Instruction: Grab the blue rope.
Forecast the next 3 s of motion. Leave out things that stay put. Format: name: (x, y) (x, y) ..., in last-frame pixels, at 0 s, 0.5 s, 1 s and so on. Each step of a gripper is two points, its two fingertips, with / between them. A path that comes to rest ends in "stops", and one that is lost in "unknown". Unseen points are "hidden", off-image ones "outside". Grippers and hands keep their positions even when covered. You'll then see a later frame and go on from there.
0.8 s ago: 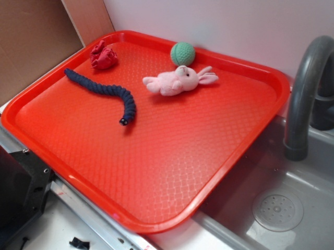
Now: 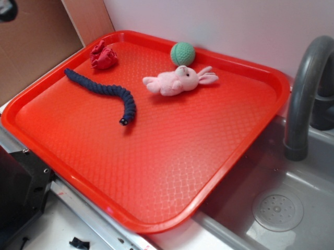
robot's right gripper: outside/(22, 25) (34, 57)/(76, 40) (68, 79)/(100, 56) (90, 98)/(116, 76) (103, 106)/(126, 89) (110, 103)/(123, 94) (108, 86)/(122, 82)

